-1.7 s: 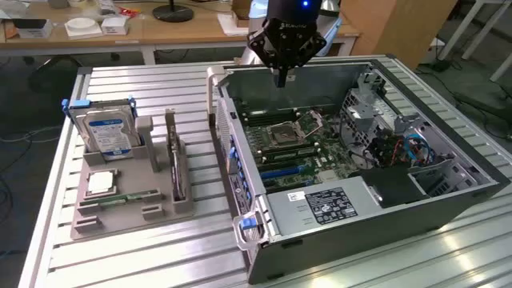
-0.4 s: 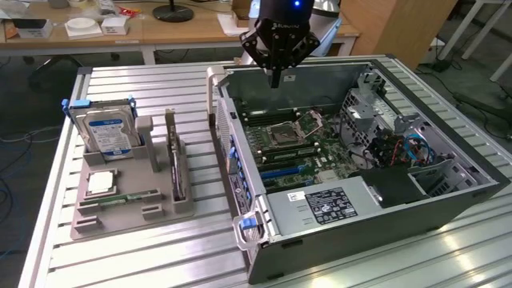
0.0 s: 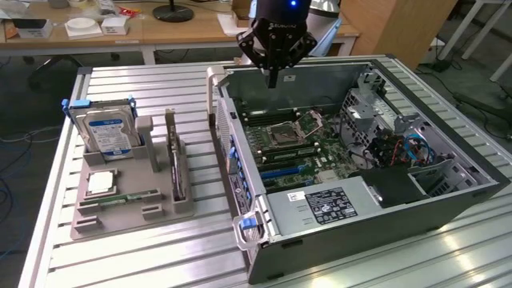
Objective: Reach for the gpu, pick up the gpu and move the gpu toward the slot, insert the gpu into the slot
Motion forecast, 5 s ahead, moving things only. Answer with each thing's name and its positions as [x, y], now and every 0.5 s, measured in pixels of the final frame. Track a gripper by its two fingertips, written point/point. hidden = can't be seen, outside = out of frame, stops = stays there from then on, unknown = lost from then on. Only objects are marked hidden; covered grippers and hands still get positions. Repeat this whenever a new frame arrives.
gripper: [269, 87]/[269, 87] [266, 87]/[266, 87] [263, 88]/[263, 88] [261, 88]/[261, 88] [258, 88]/[258, 88] [256, 88]/[256, 88] [254, 88]/[254, 88] [252, 89]/[252, 89] [250, 89]/[249, 89] [247, 89]/[247, 89] [245, 89]/[245, 89]

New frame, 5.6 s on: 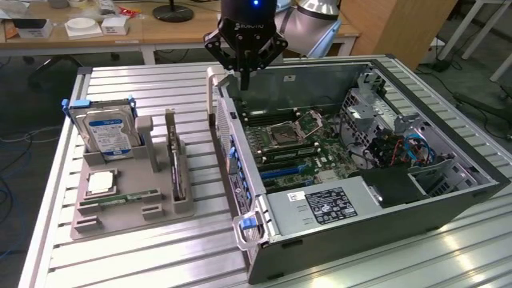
gripper: [242, 89]/[242, 89] [240, 90]/[239, 90] [237, 90]/[237, 90] [234, 90]/[234, 90] [231, 90]/[231, 90] [229, 91]/[229, 91] [226, 91]/[226, 91] [223, 91]/[222, 91] [220, 91]/[219, 91] [217, 92]/[217, 92] [215, 92]/[215, 92]

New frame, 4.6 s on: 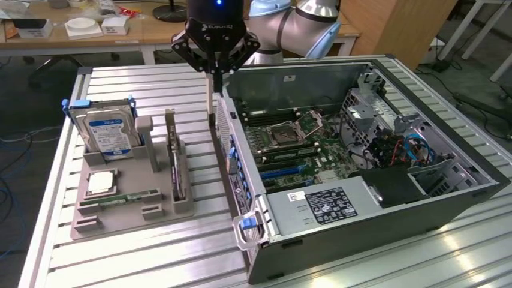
gripper: [217, 92]/[217, 92] [214, 92]/[214, 92] [212, 92]/[212, 92] [210, 92]/[210, 92] [208, 92]/[207, 92] [206, 93]/[206, 93] [202, 93]/[202, 93] [196, 93]/[196, 93] [192, 94]/[191, 94] [186, 94]/[186, 94] [181, 95]/[181, 95]

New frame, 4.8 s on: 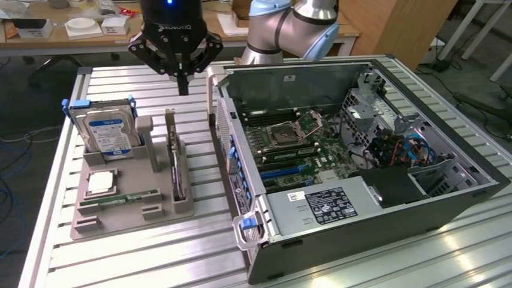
gripper: [183, 95]/[183, 95] [178, 95]/[178, 95] [174, 95]/[174, 95] [171, 96]/[171, 96] [168, 96]/[168, 96] [166, 96]/[166, 96] [165, 96]/[165, 96] [165, 96]/[165, 96] [165, 96]/[165, 96] [172, 96]/[158, 97] [177, 95]/[153, 97]

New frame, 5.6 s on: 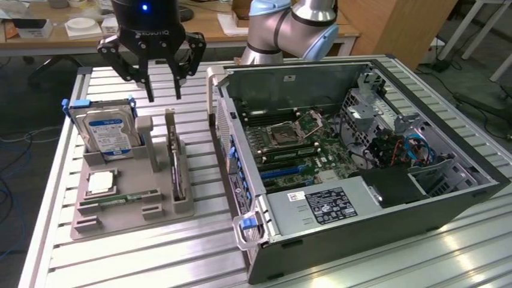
gripper: [177, 99]/[153, 101] [177, 103]/[154, 105] [178, 107]/[155, 110] [179, 112]/[156, 114] [179, 115]/[156, 117] [180, 117]/[157, 120] [180, 120]/[158, 122] [181, 122]/[158, 125] [181, 126]/[159, 129] [182, 132]/[160, 135] [182, 136]/[160, 139]

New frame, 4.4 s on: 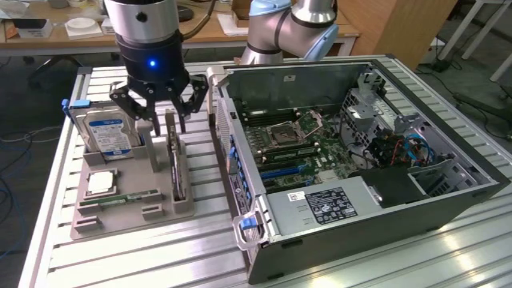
gripper: [182, 131]/[160, 133] [182, 135]/[160, 138] [183, 138]/[161, 142] [183, 142]/[161, 145] [183, 145]/[162, 148] [183, 148]/[162, 151] [184, 150]/[163, 153] [184, 151]/[163, 155] [184, 154]/[163, 157] [184, 157]/[164, 160] [184, 159]/[164, 163]

